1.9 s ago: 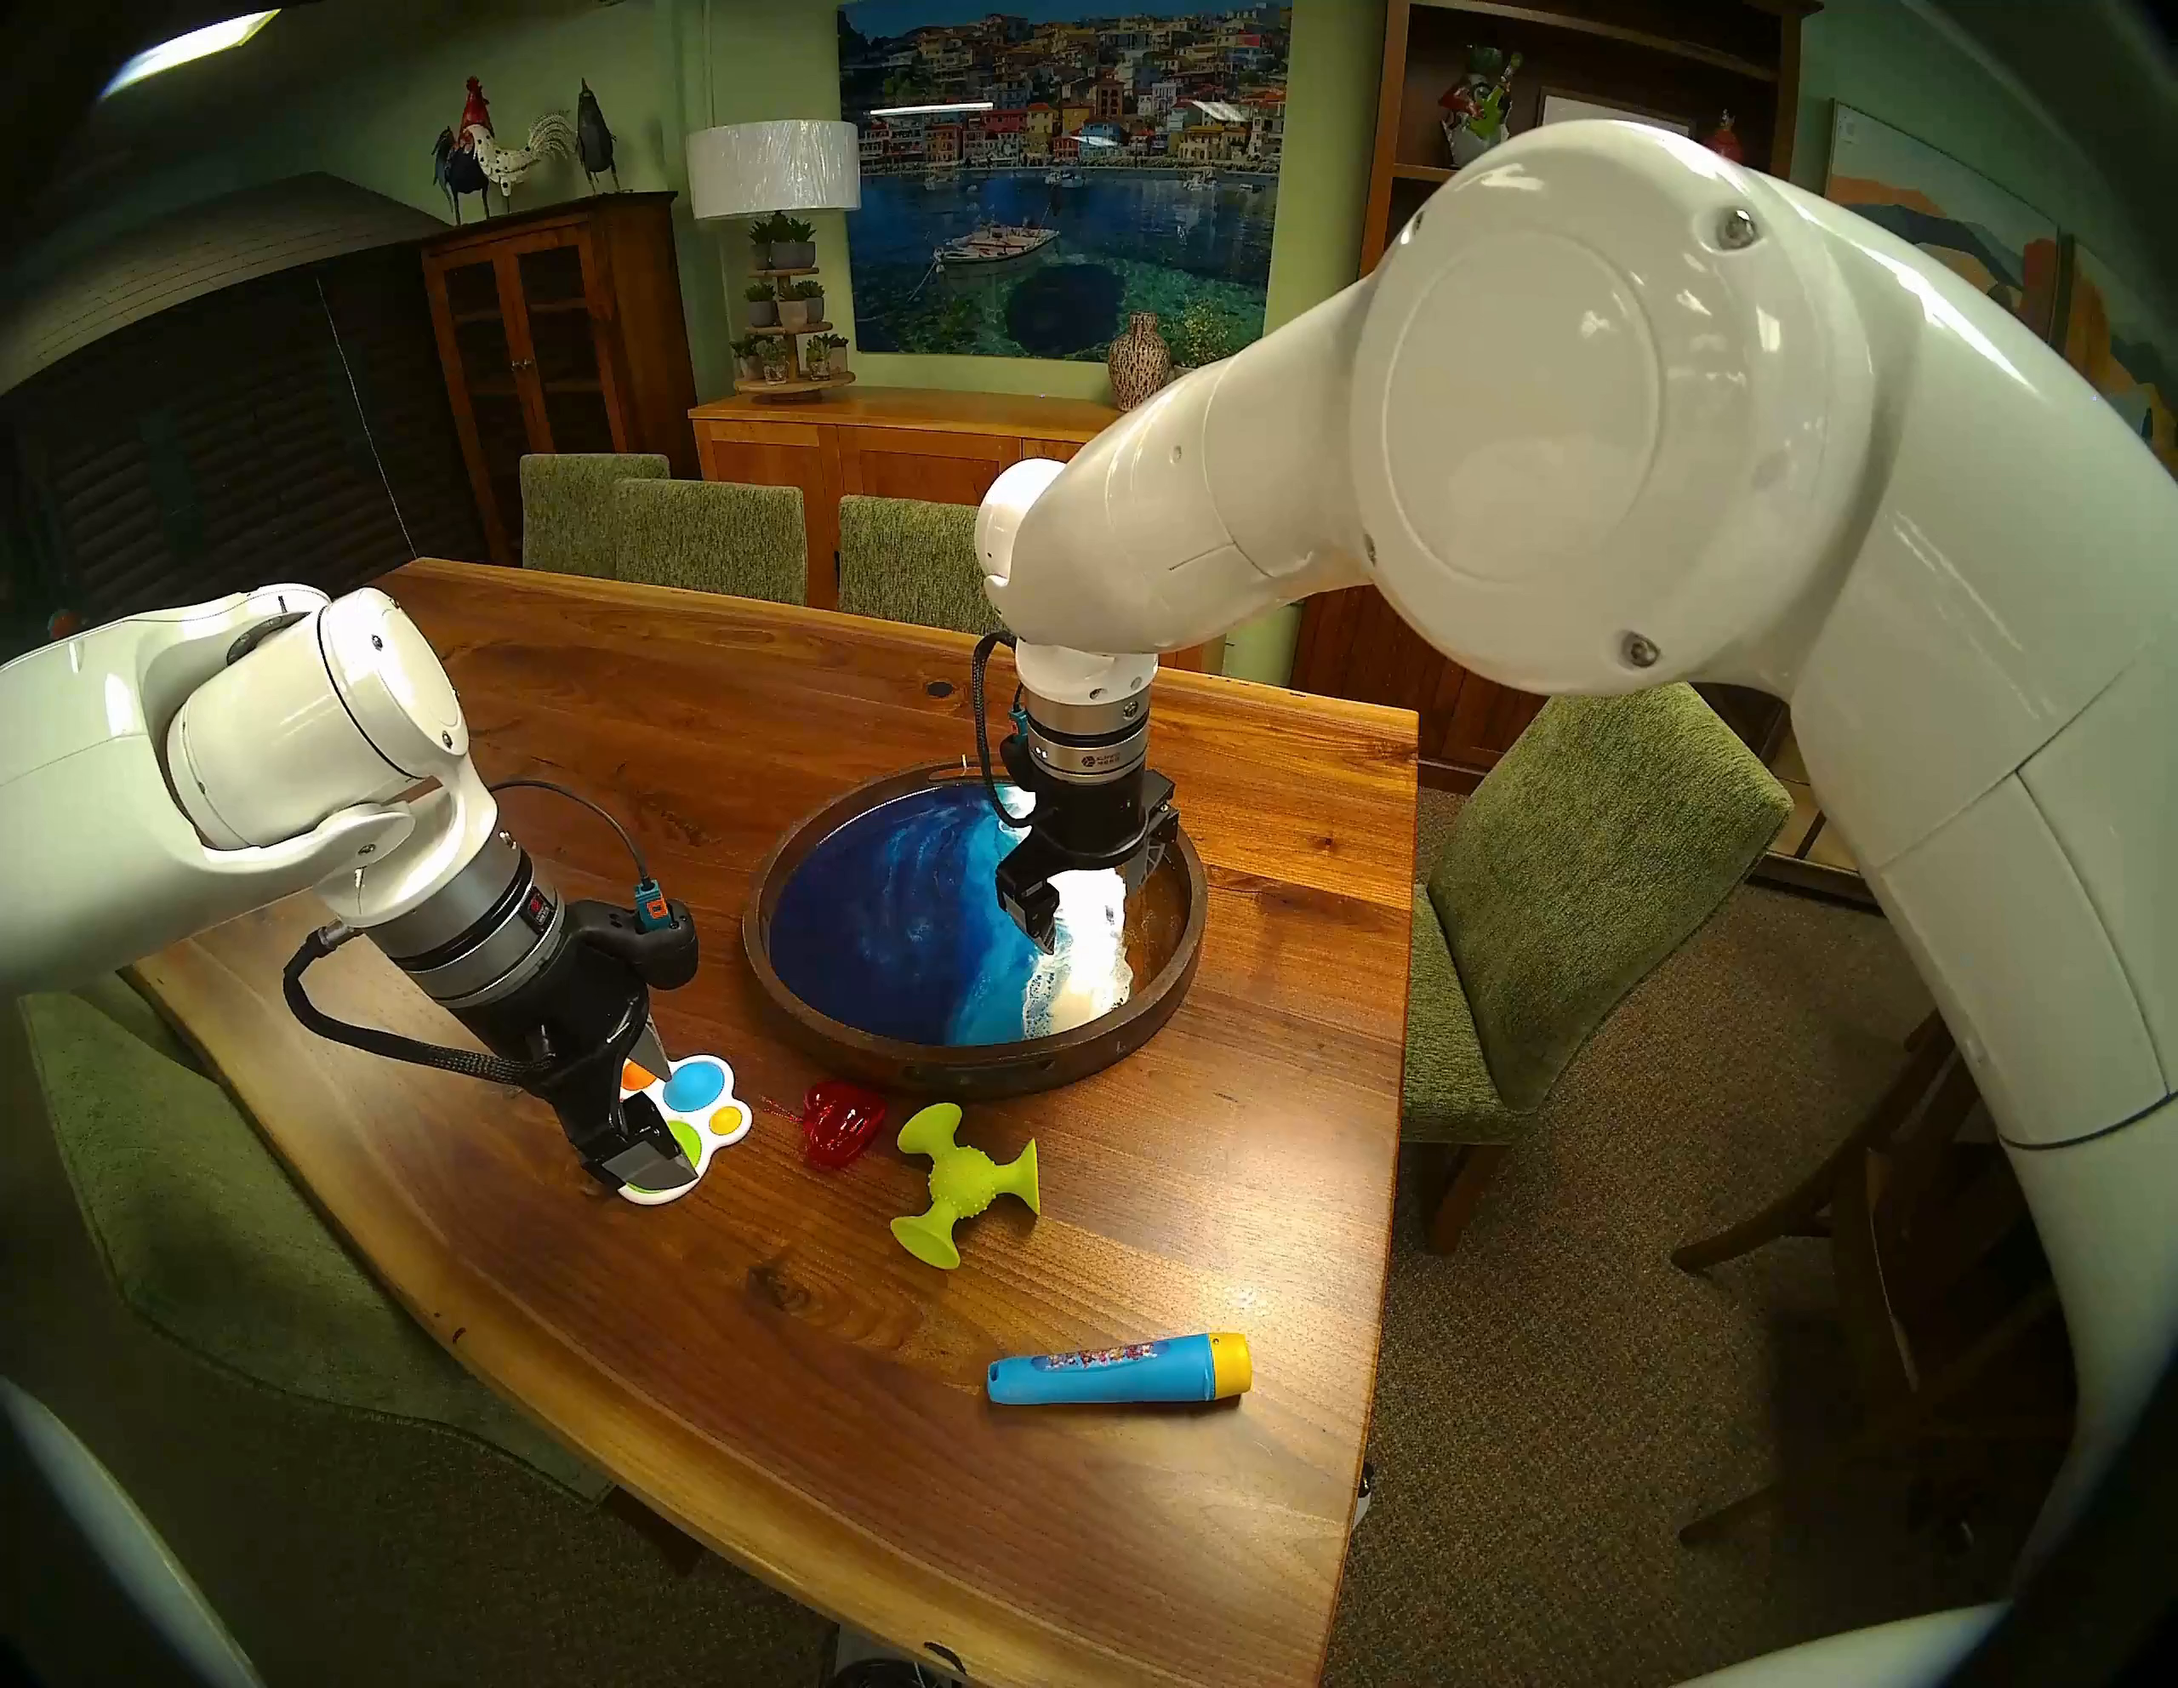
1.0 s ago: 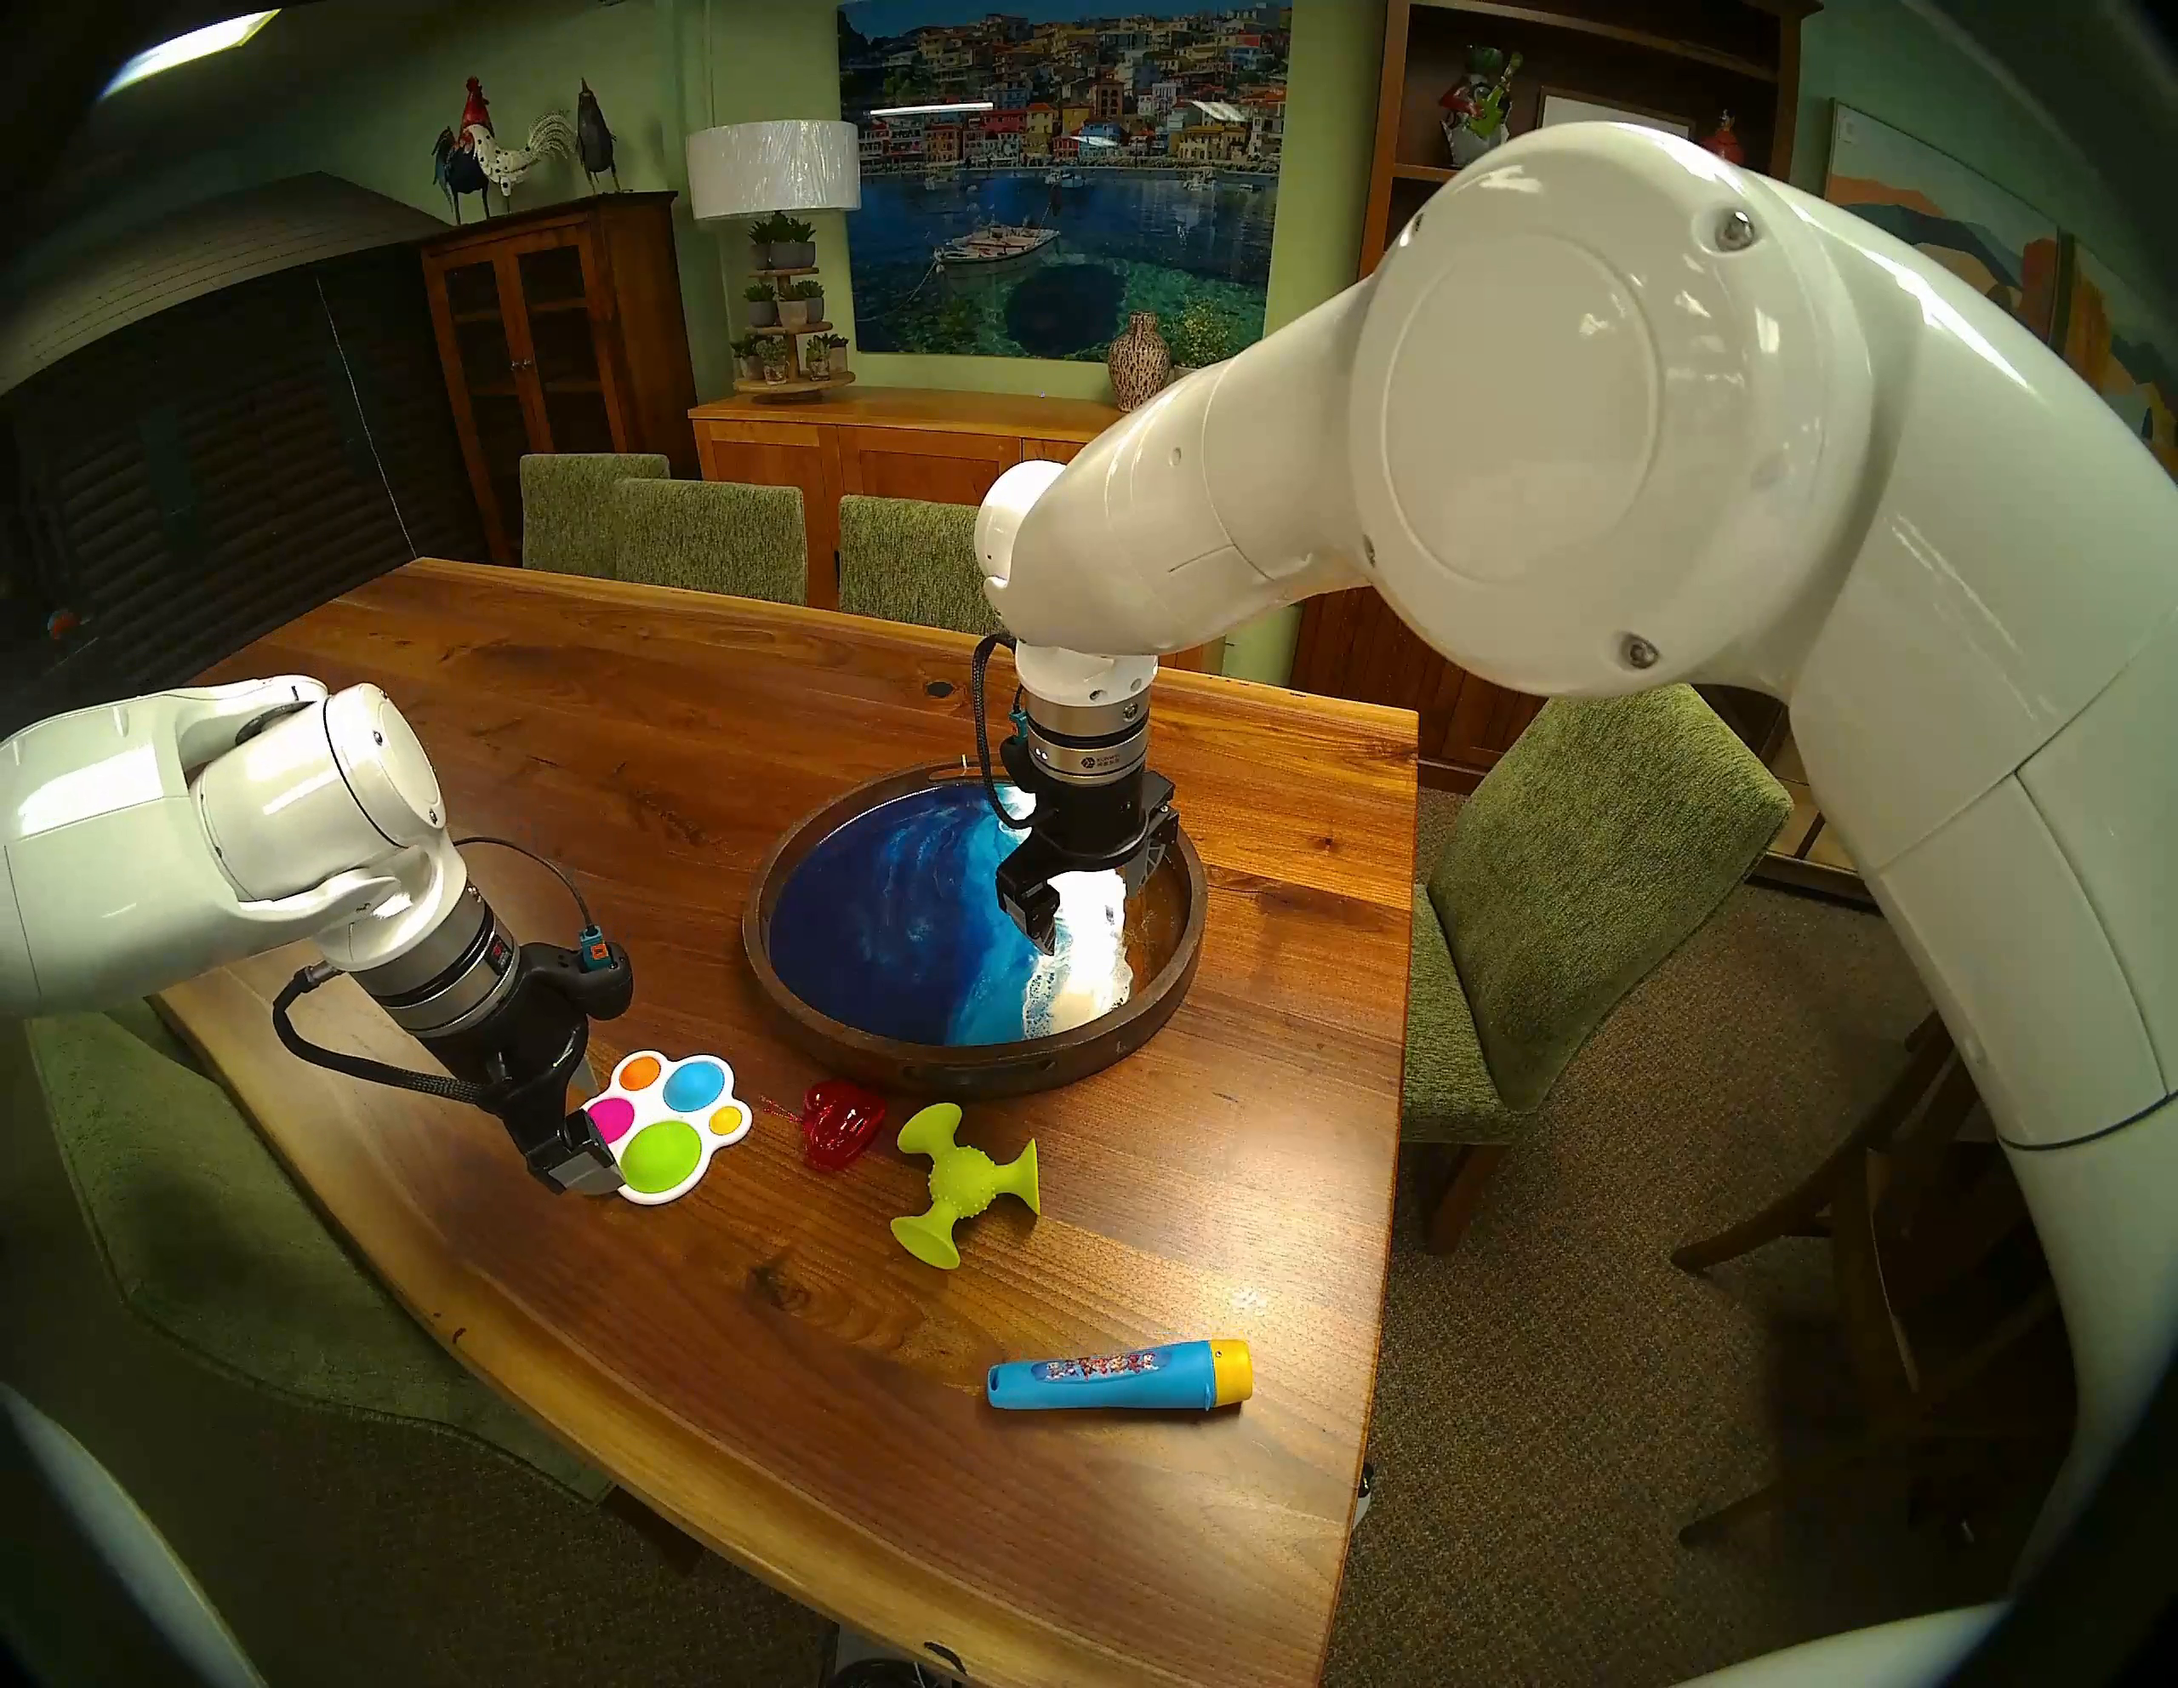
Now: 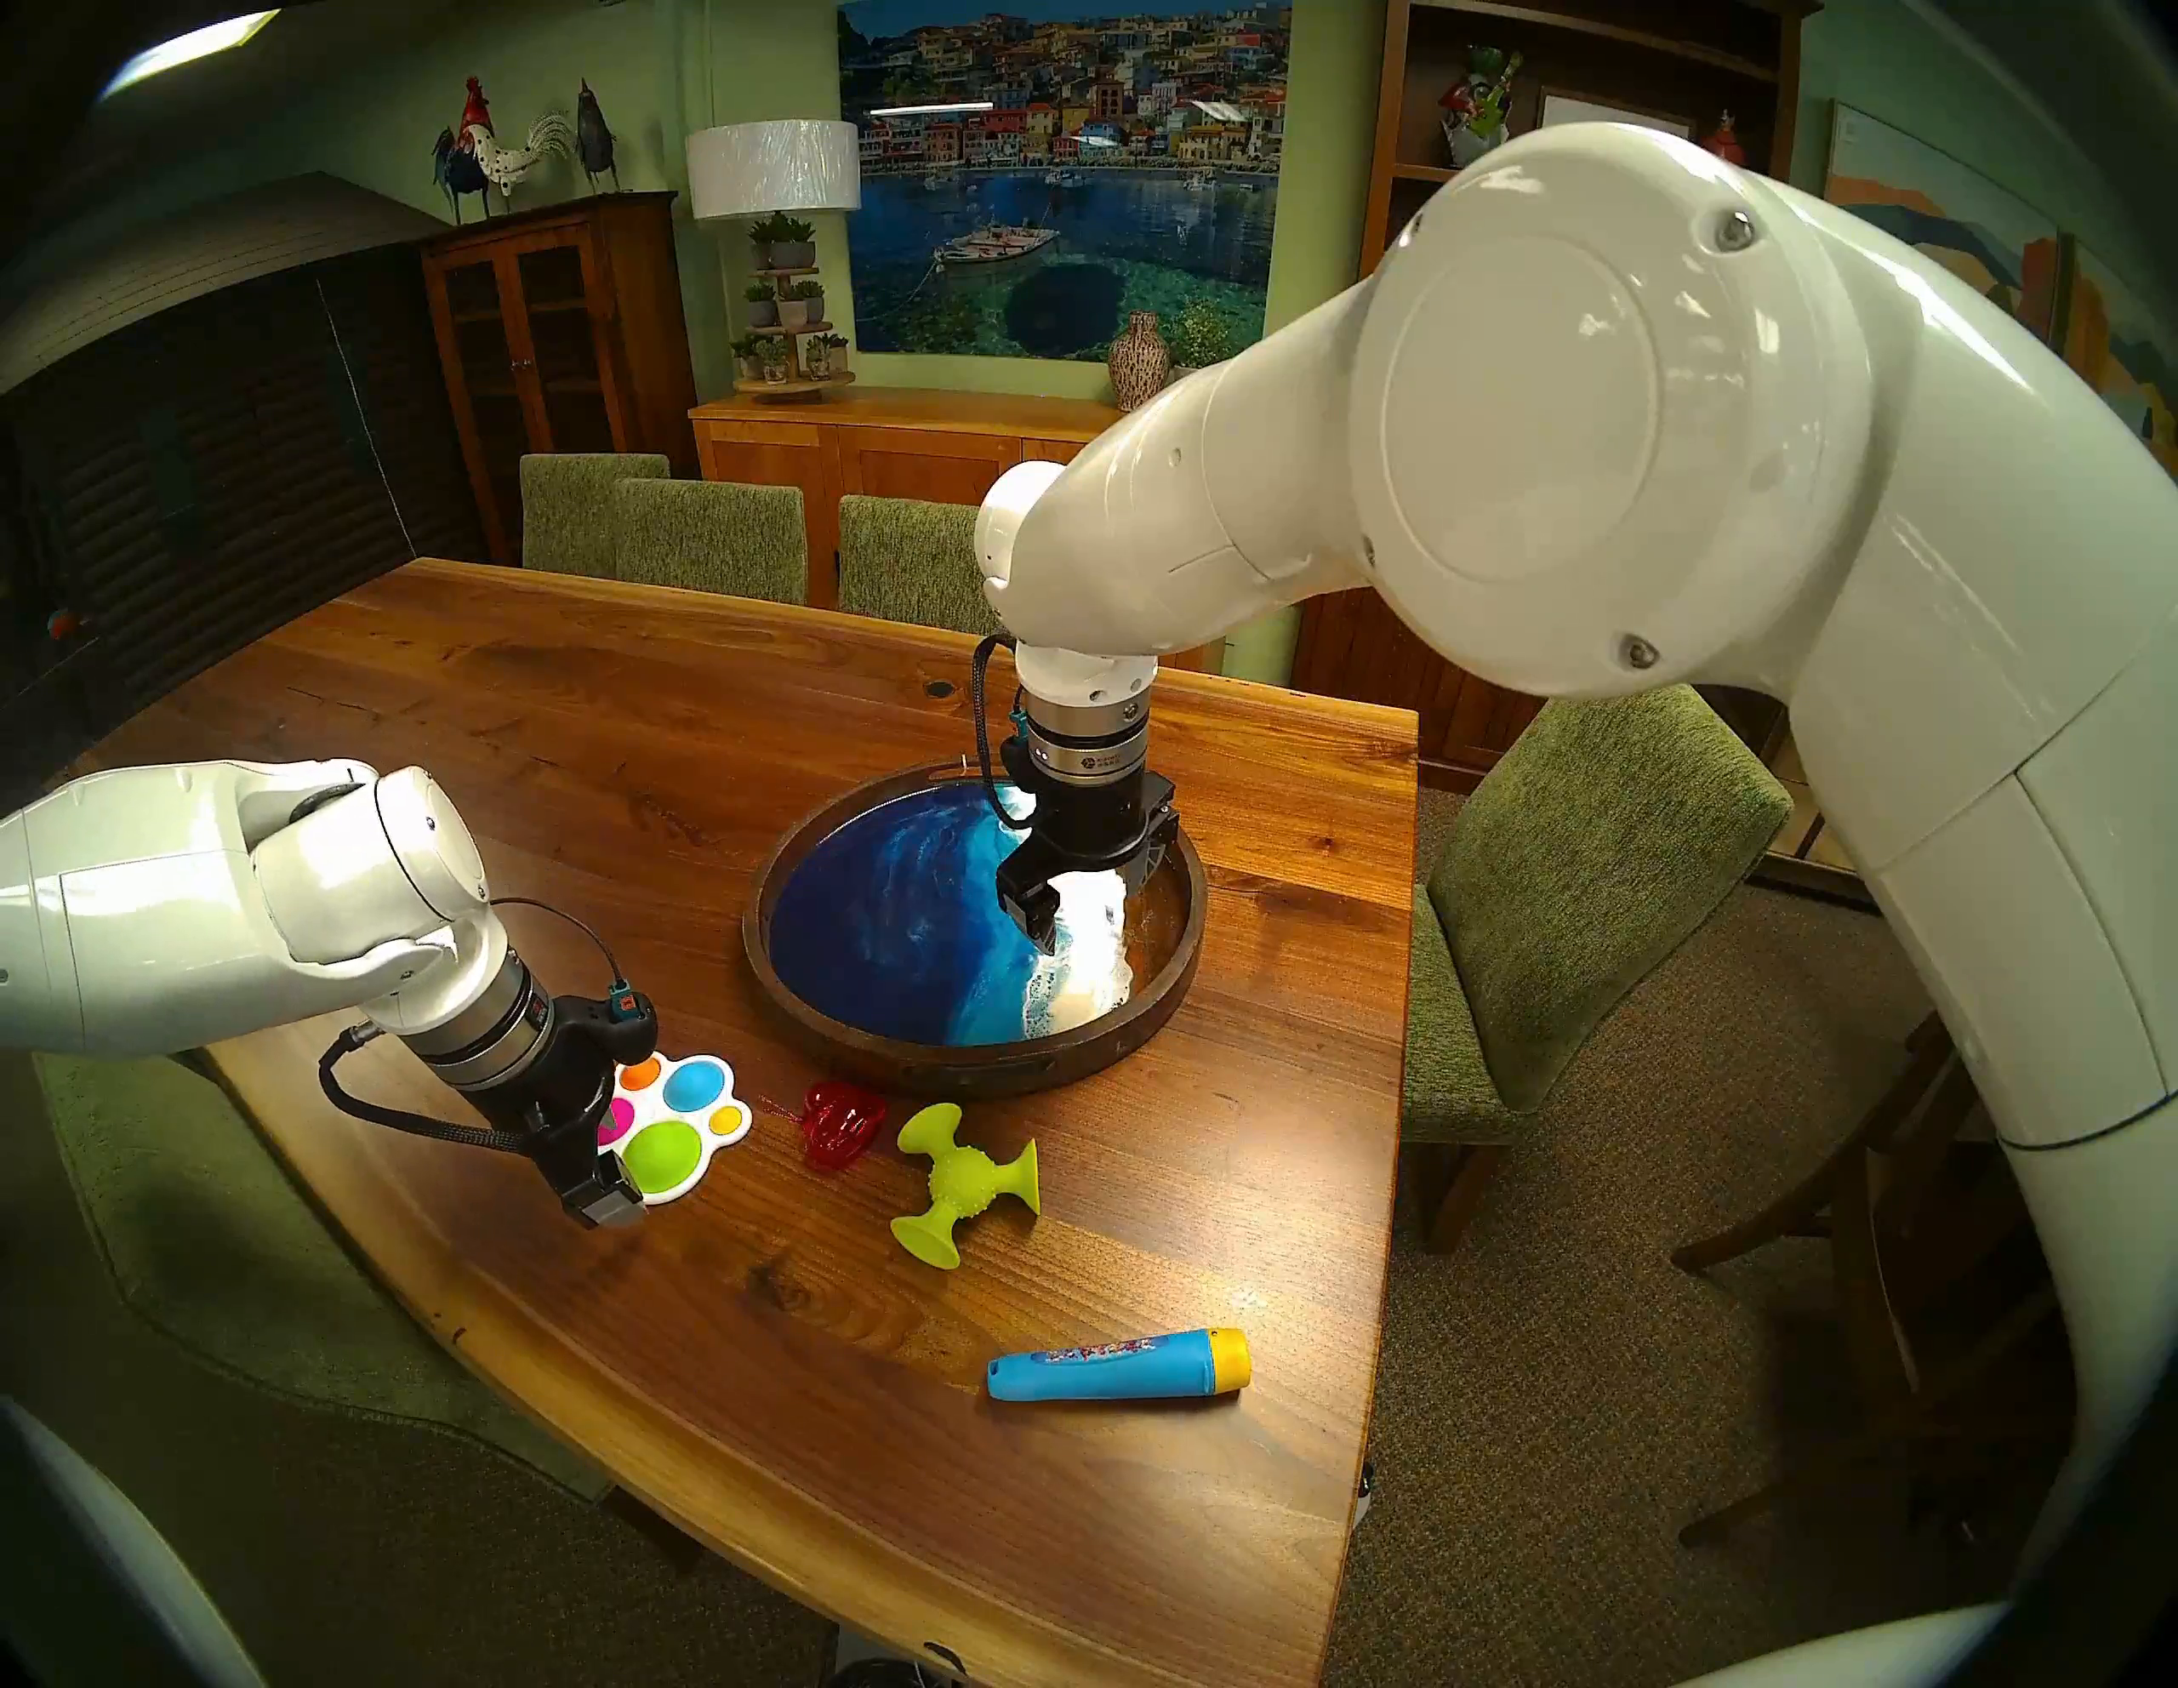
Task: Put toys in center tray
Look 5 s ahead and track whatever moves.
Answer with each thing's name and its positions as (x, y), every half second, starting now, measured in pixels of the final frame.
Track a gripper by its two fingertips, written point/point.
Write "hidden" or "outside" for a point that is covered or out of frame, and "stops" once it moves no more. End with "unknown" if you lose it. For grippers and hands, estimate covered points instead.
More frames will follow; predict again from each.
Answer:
white pop fidget toy with colorful bubbles: (667, 1123) (667, 1123) (667, 1123) (653, 1109) (647, 1103) (646, 1040) (644, 961) (665, 897) (773, 891) (853, 907) (882, 927)
robot's left gripper: (593, 1103)/(620, 1189) (603, 1095)/(636, 1176) (609, 1094)/(645, 1173) (626, 1126)/(640, 1158) (631, 1140)/(633, 1142) (623, 1114)/(625, 1117) (600, 992)/(601, 994) (643, 850)/(646, 853) (760, 846)/(761, 849) (858, 881)/(859, 884) (883, 922)/(885, 925)

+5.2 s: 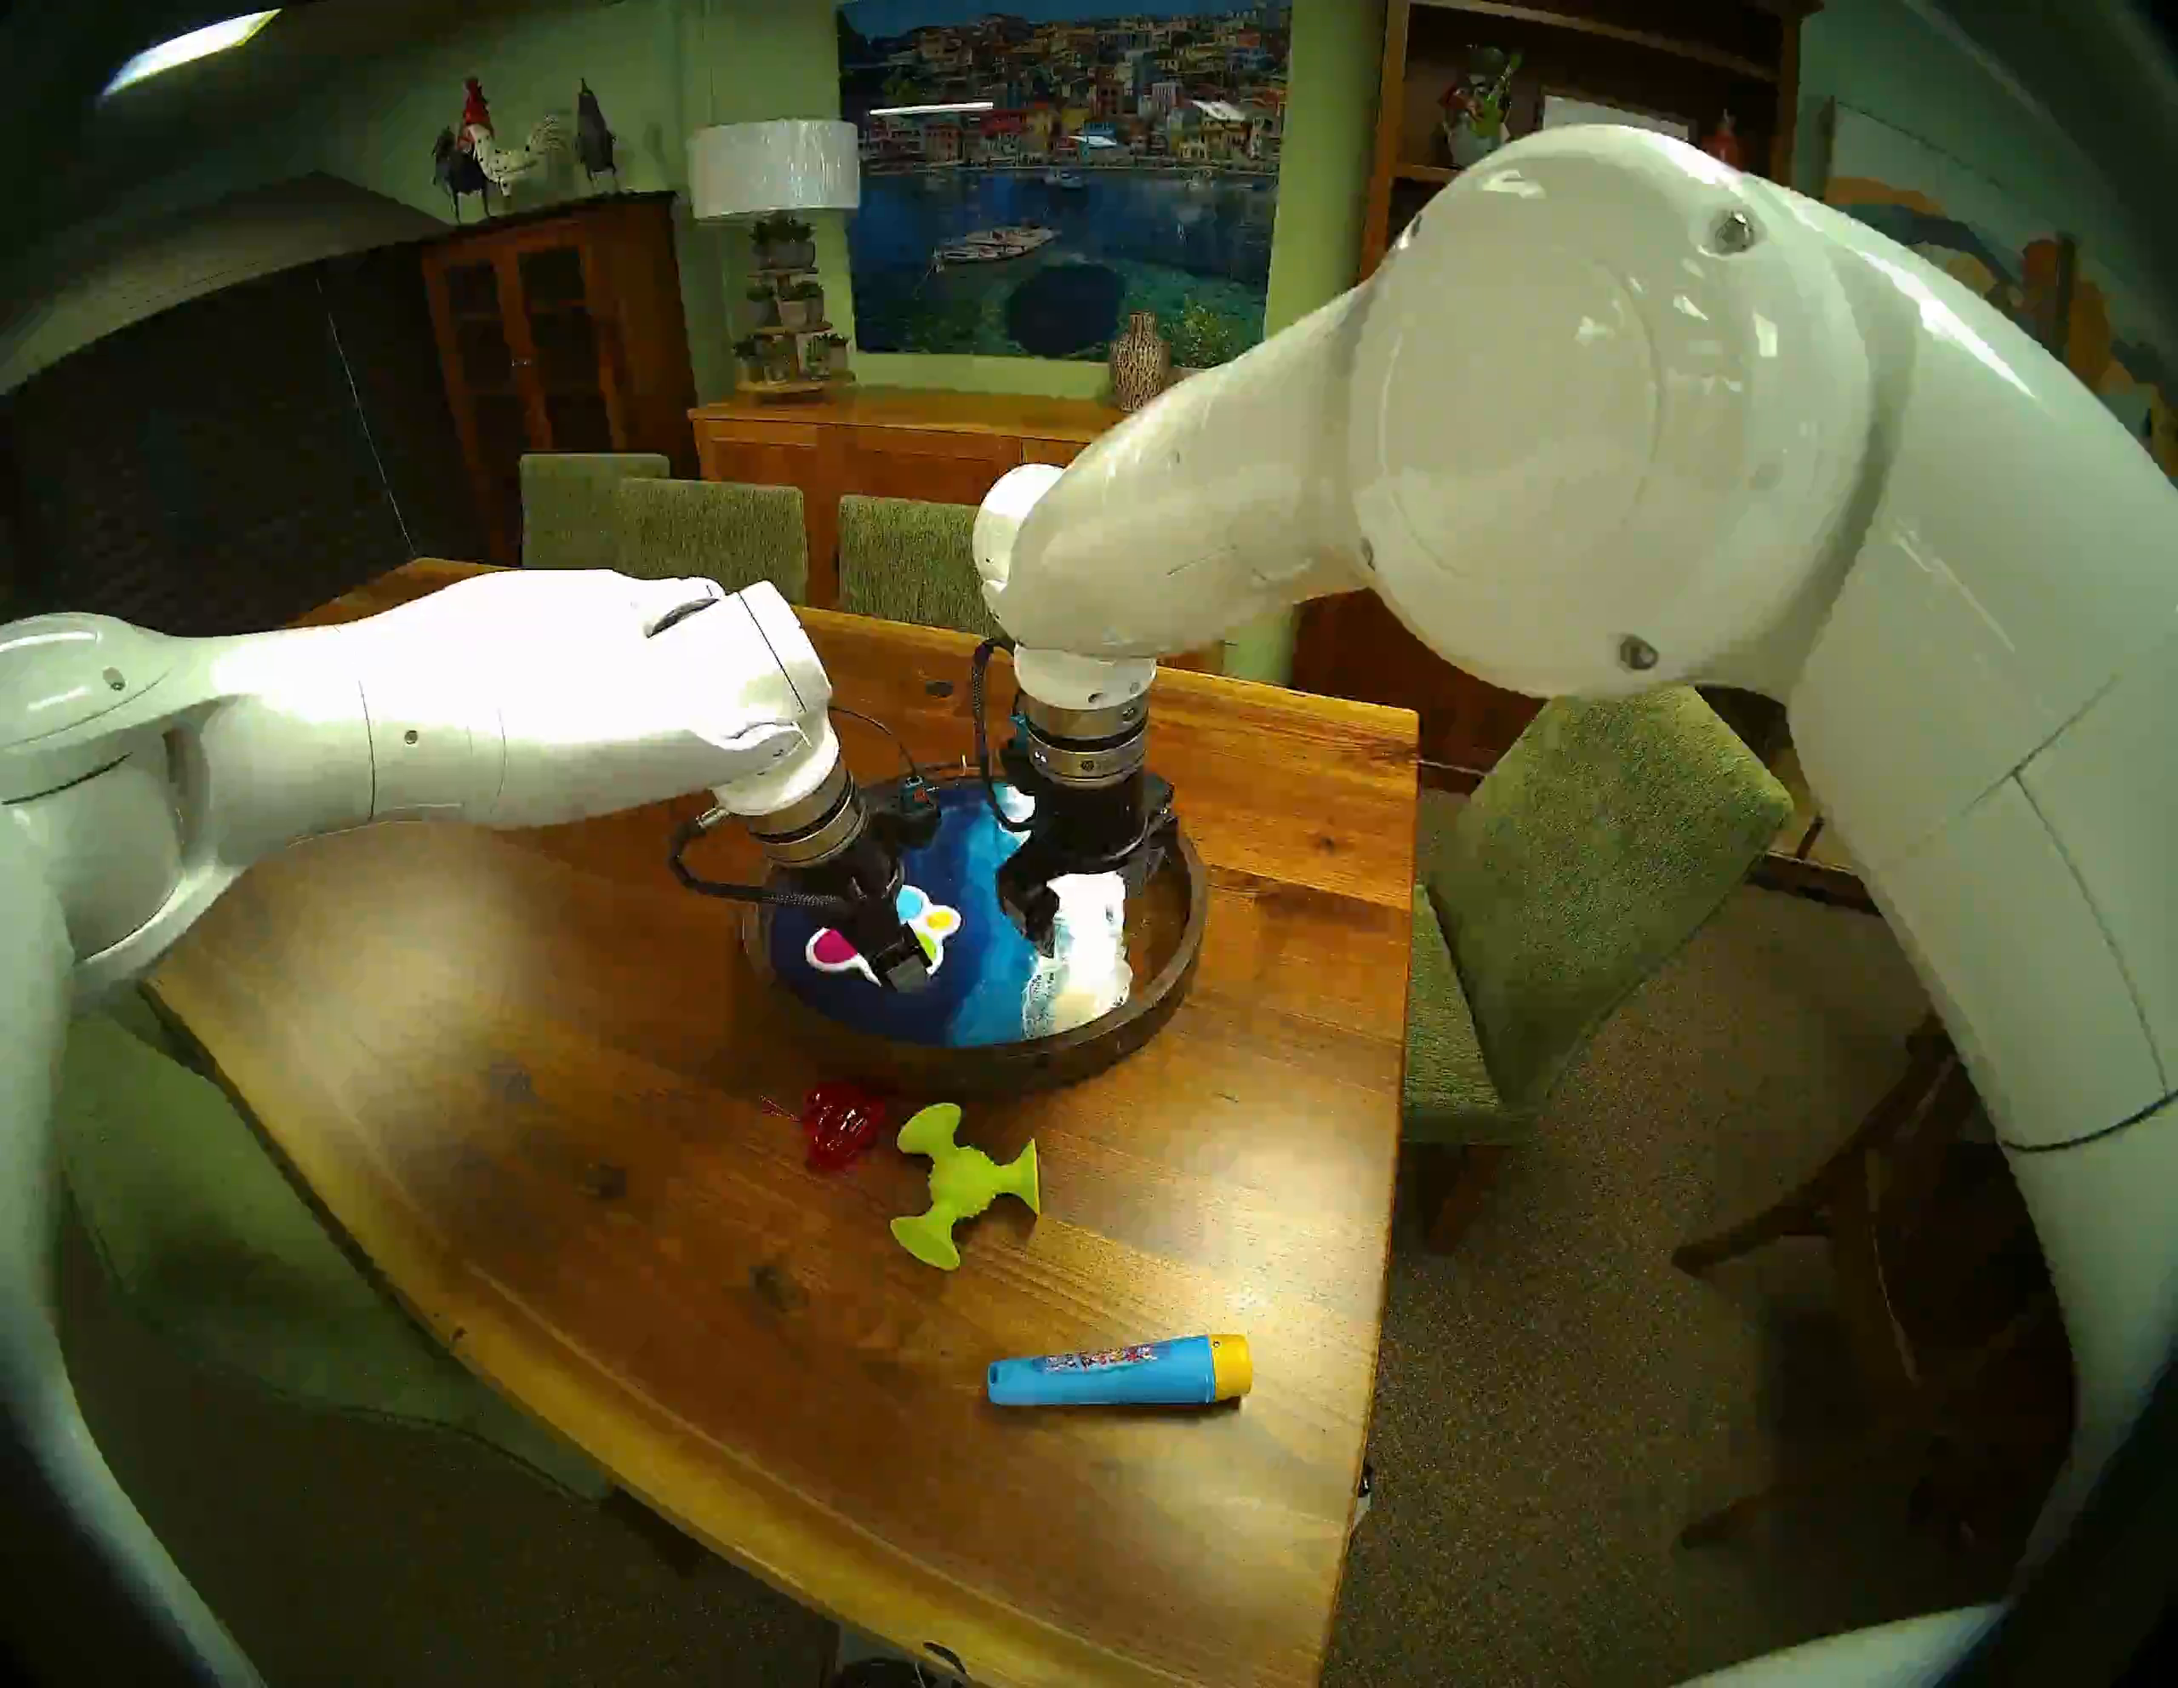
robot's left gripper: (868, 896)/(905, 961) (803, 870)/(844, 935) (783, 898)/(815, 974) (737, 1025)/(751, 1123) (709, 1019)/(732, 1115) (748, 1042)/(781, 1131) (766, 1050)/(814, 1130) (772, 1052)/(830, 1125) (776, 1057)/(834, 1130) (784, 1063)/(839, 1136) (793, 1068)/(845, 1144)

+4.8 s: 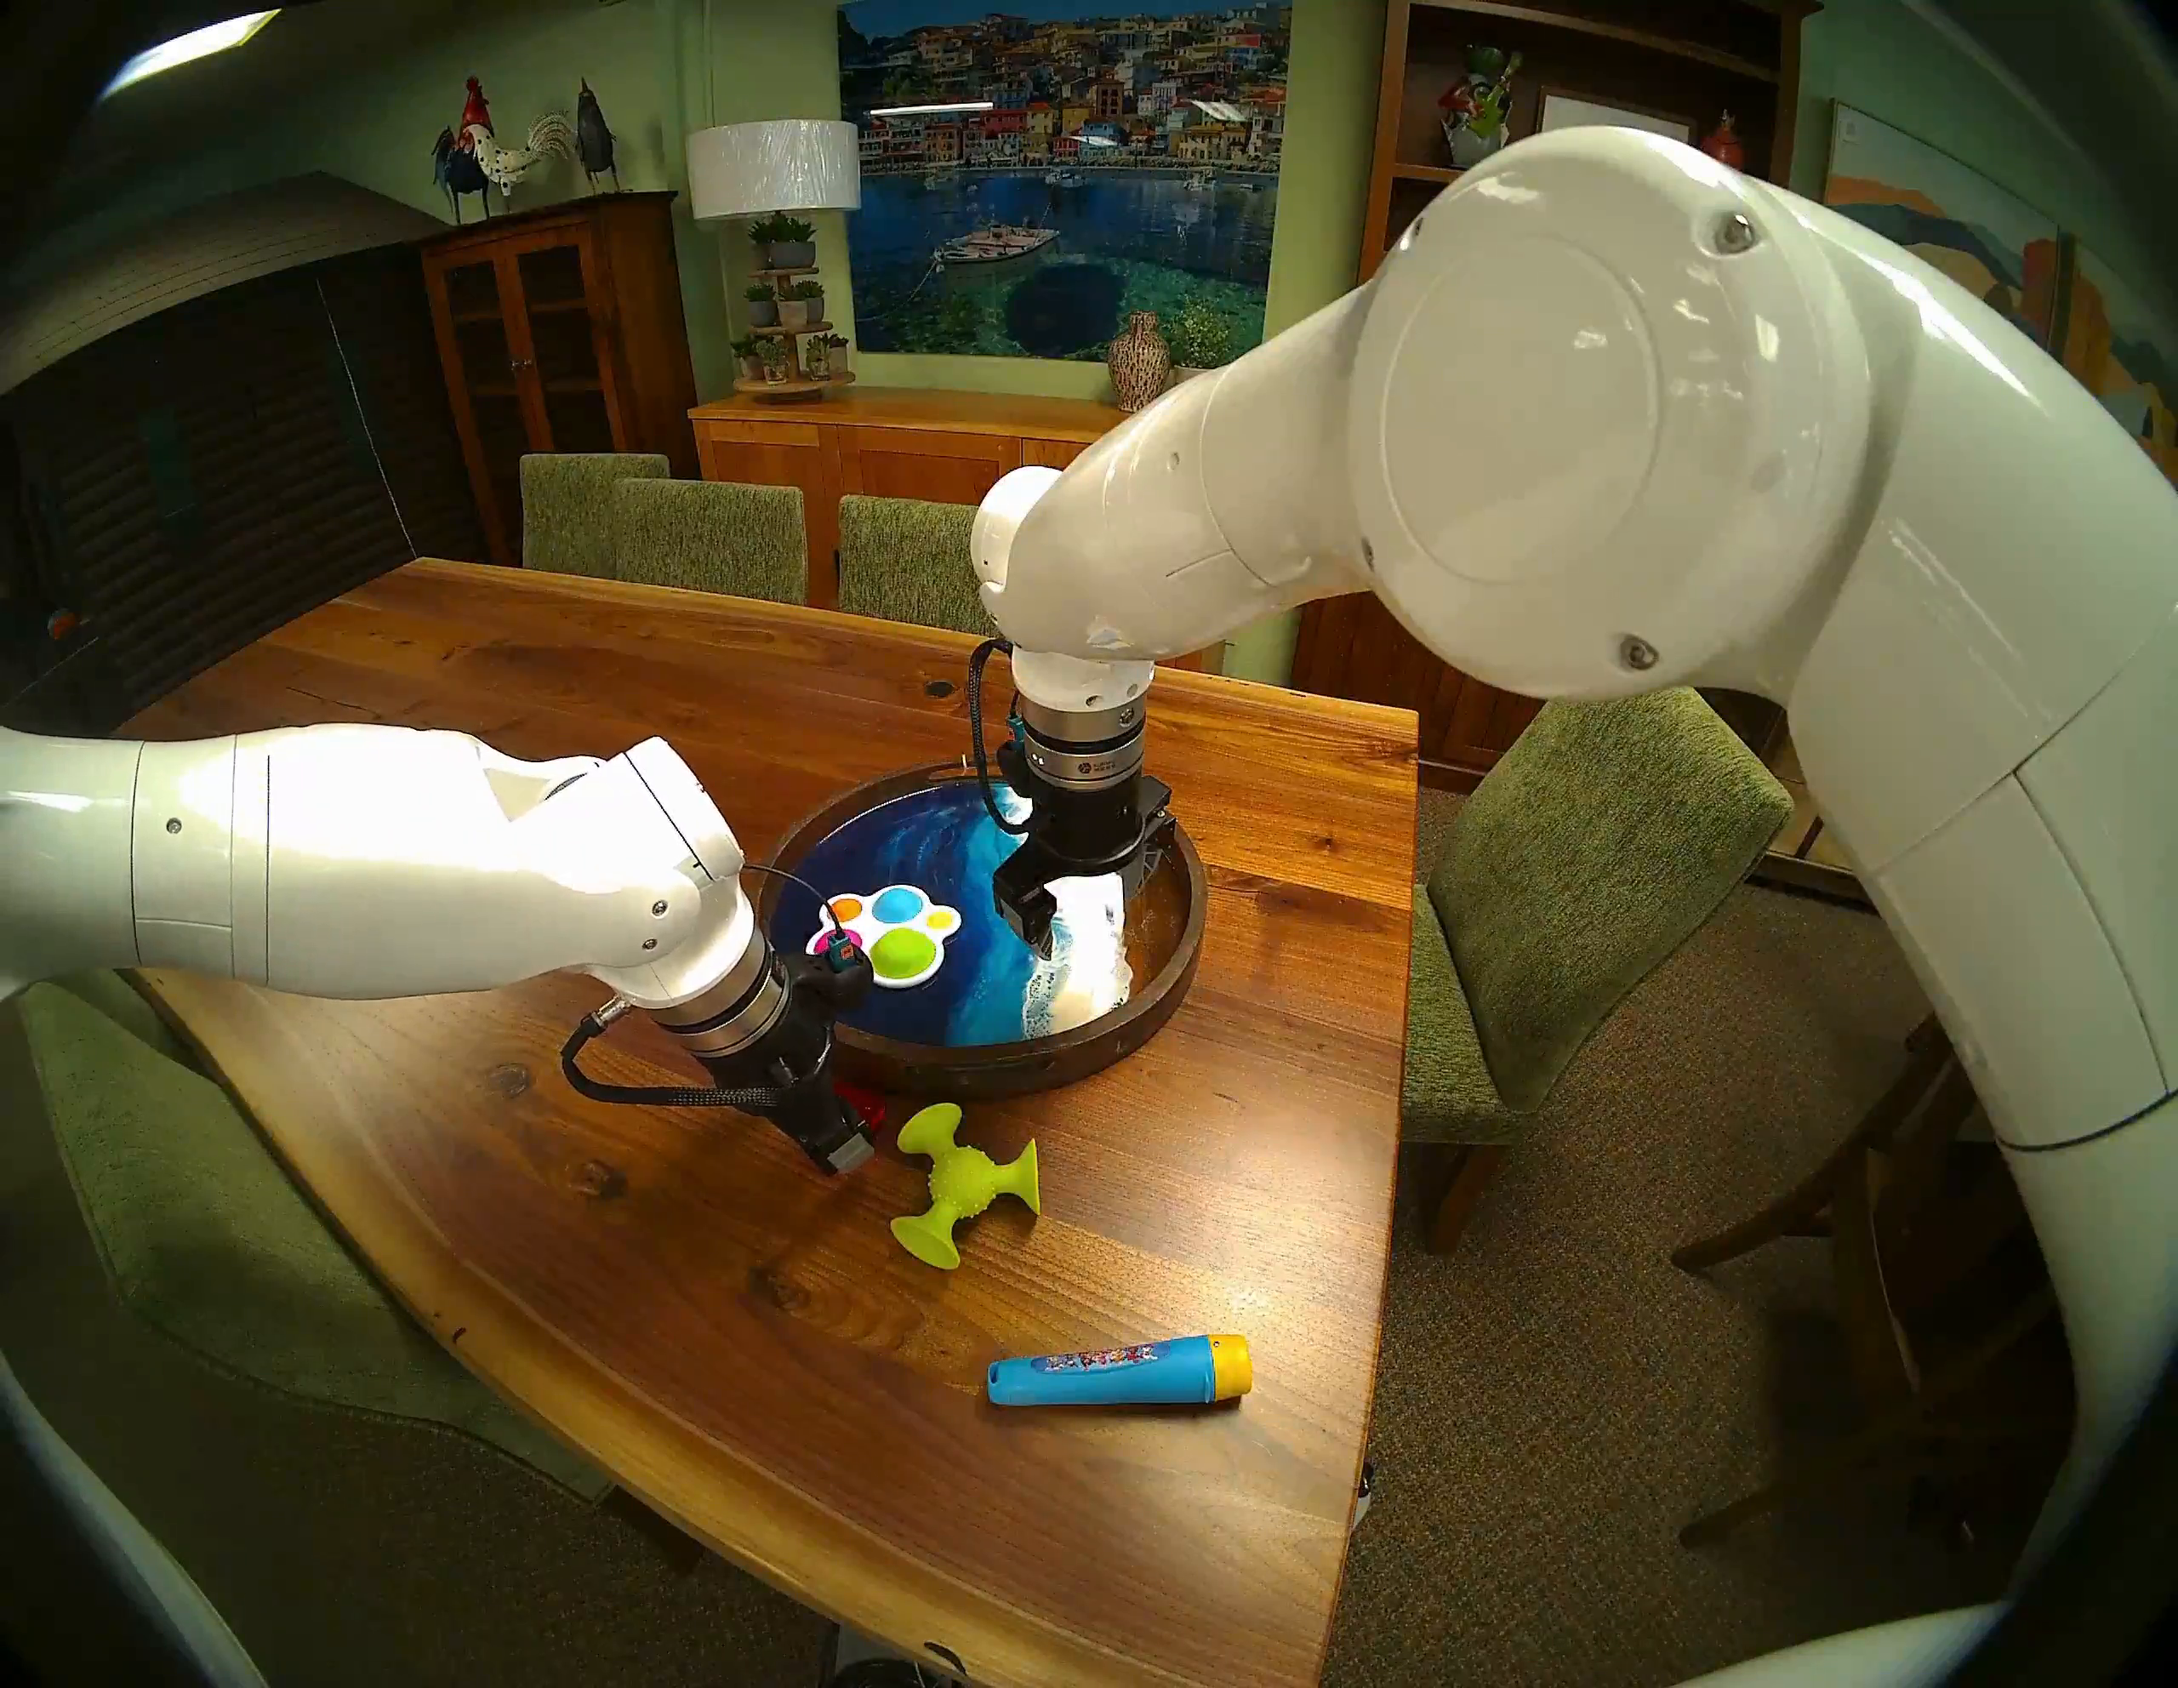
red translucent heart toy: (840, 1123) (854, 1116) (854, 1154) (871, 1126) (691, 1198) stops
robot's left gripper: (791, 1063)/(844, 1138) (803, 1088)/(837, 1141) (796, 1126)/(816, 1165) (781, 1048)/(800, 1083) (790, 996)/(803, 1017) (800, 1043)/(815, 1076) (722, 1121)/(737, 1156) (652, 1085)/(691, 1174) (603, 1127)/(635, 1222) (591, 1123)/(619, 1221) (612, 1137)/(643, 1231)

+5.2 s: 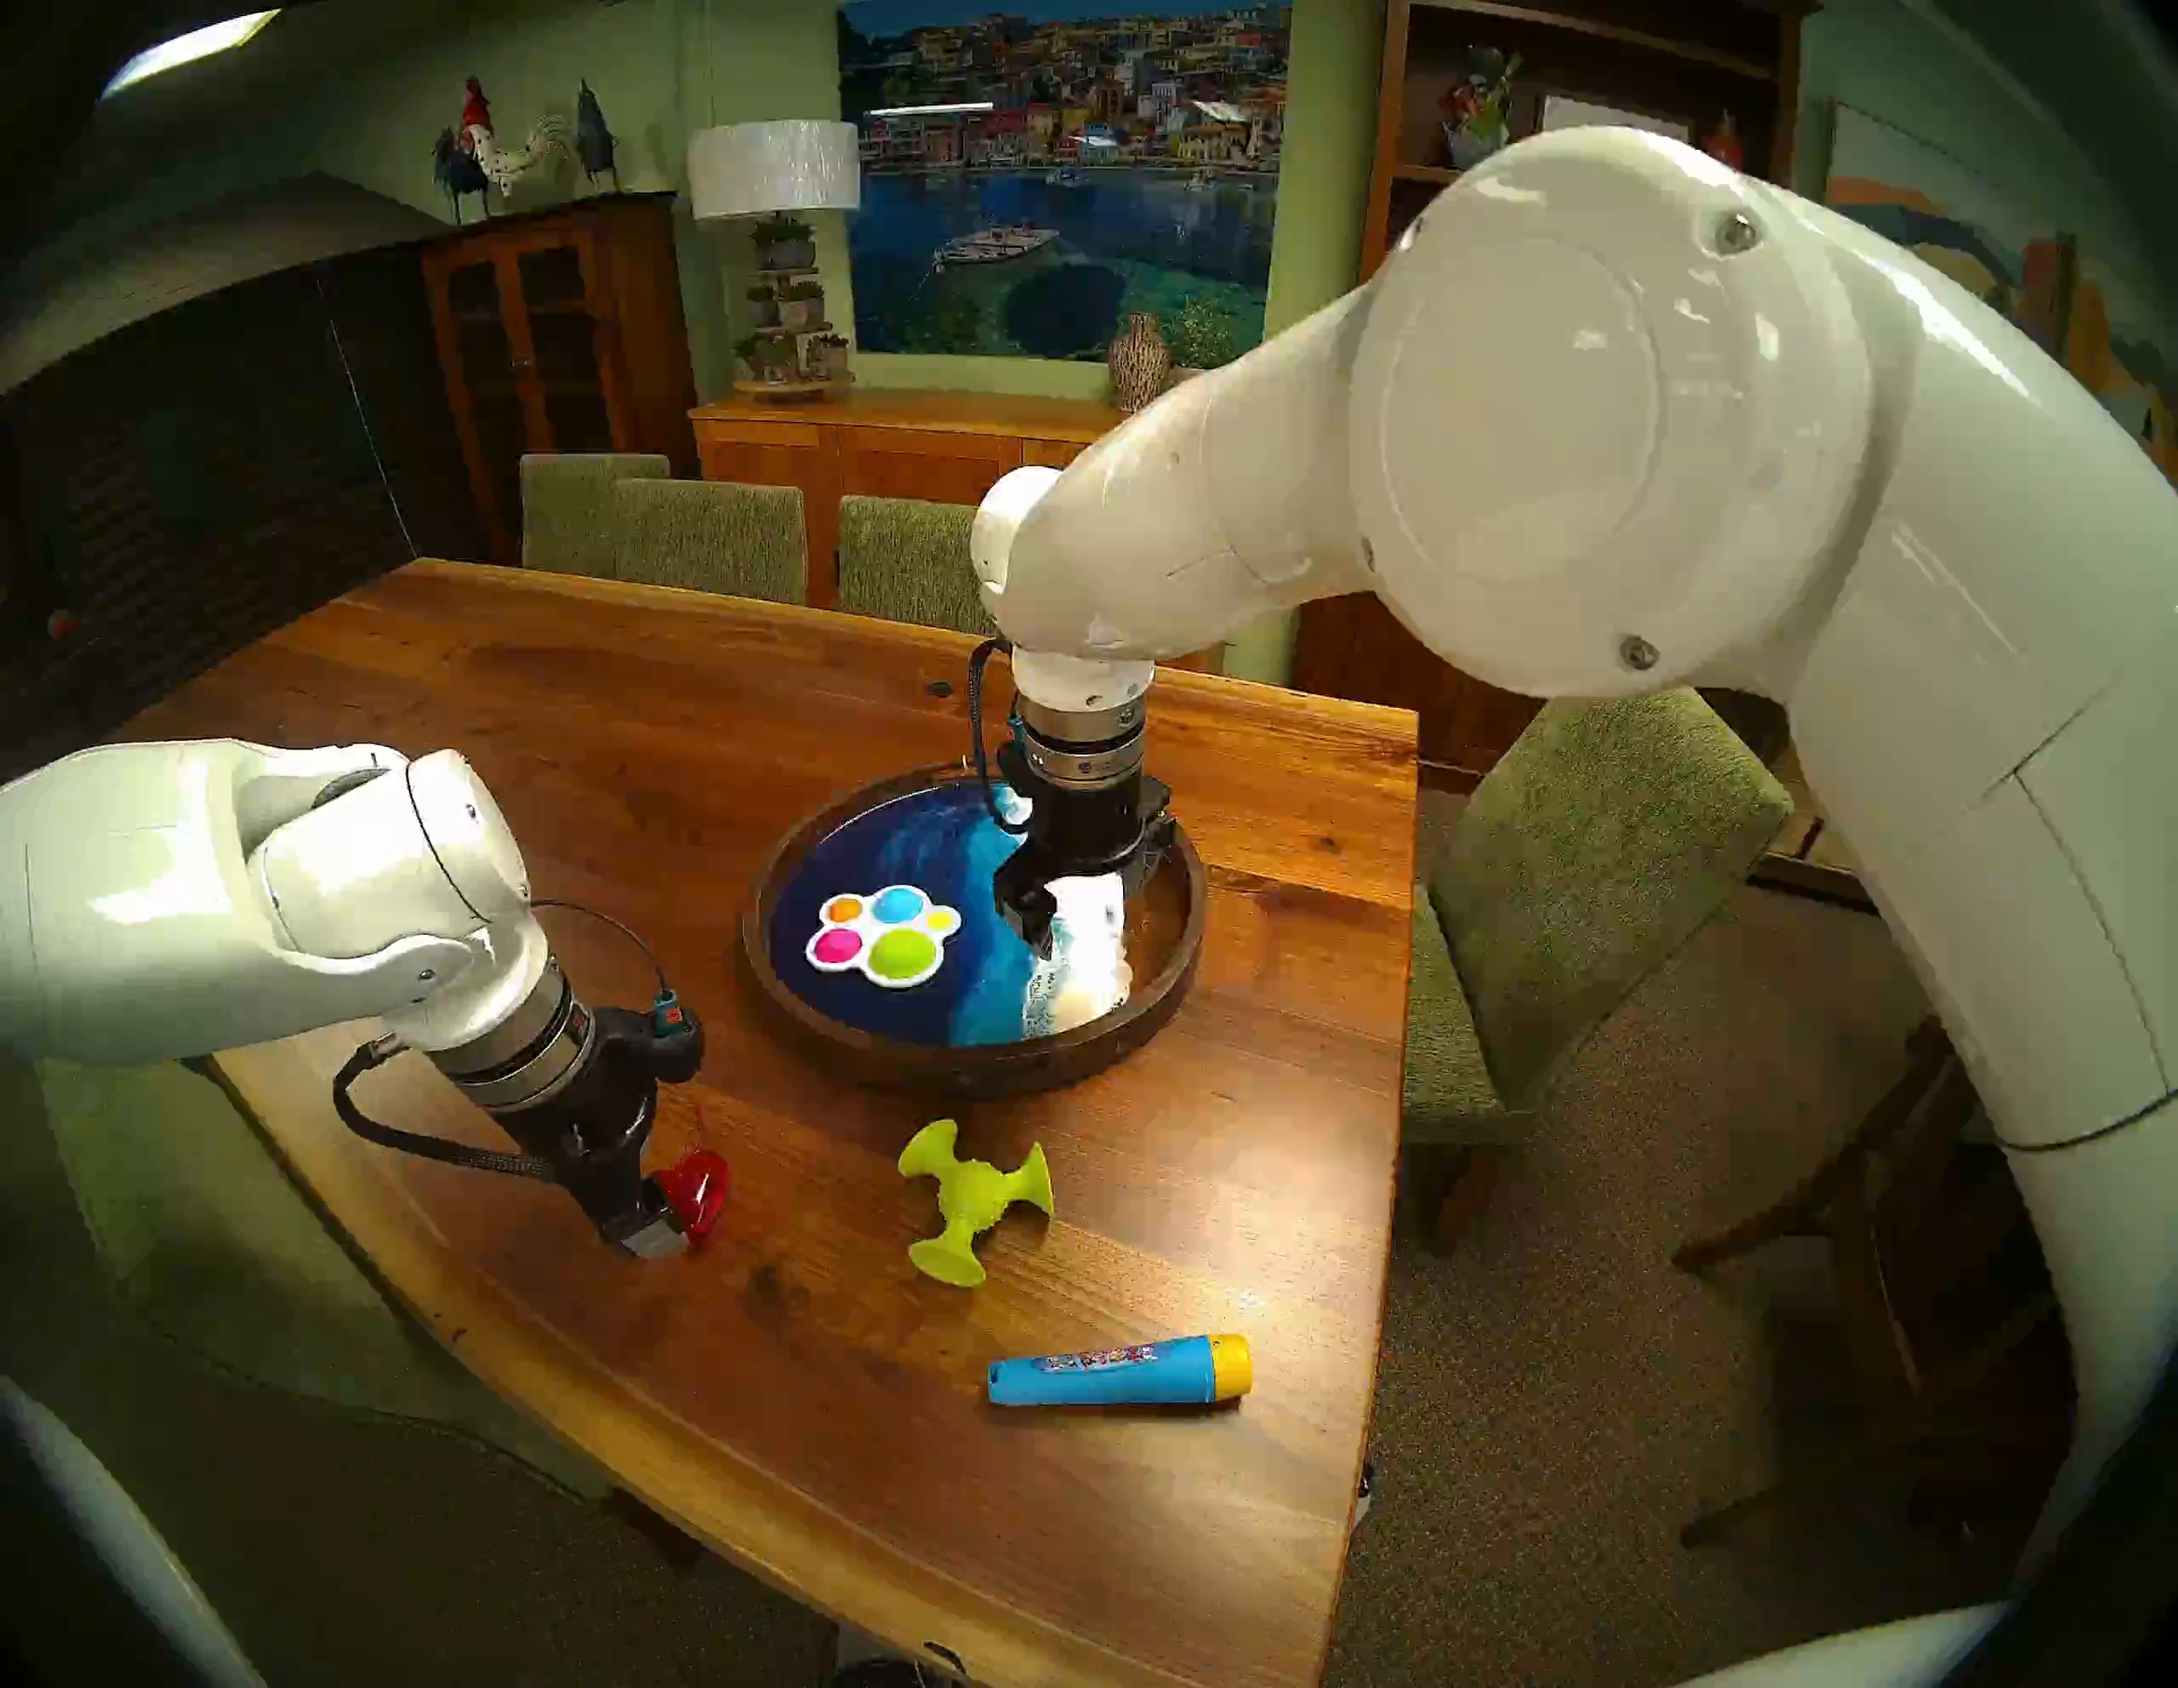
red translucent heart toy: (687, 1195) (687, 1195) (687, 1195) (650, 1205) (612, 1215) (612, 1215) (684, 1178) (745, 1062) (779, 993) (832, 944) (839, 977)
robot's left gripper: (625, 1126)/(658, 1218) (646, 1112)/(682, 1198) (658, 1128)/(695, 1214) (661, 1146)/(694, 1221) (674, 1174)/(684, 1197) (683, 1173)/(685, 1177) (692, 1068)/(693, 1071) (710, 981)/(712, 984) (745, 889)/(747, 891) (803, 852)/(806, 855) (803, 895)/(805, 897)

